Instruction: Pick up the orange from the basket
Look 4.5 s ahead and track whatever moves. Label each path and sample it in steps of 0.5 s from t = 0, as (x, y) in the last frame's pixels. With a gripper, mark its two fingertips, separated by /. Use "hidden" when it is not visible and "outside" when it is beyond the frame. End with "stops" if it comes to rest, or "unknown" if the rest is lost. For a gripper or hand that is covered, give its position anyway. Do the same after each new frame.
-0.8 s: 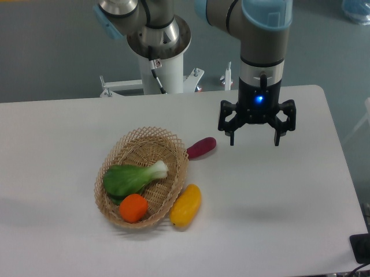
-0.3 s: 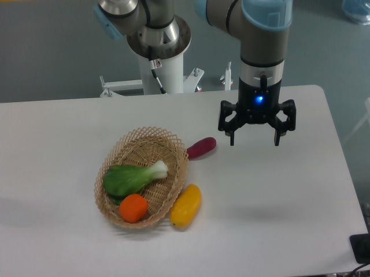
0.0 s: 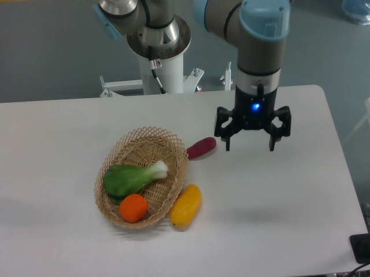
orange: (134, 208) (134, 208) (133, 208) (133, 208) (132, 209) (132, 209) (132, 209) (144, 205) (195, 186) (234, 171)
gripper: (269, 148)/(229, 148) (215, 189)/(178, 187) (160, 205)/(127, 196) (149, 211)/(120, 198) (145, 211)/(117, 196) (144, 212)/(121, 201) (141, 211)/(124, 202) (139, 210)/(123, 202) (192, 197)/(173, 190) (255, 165)/(236, 158)

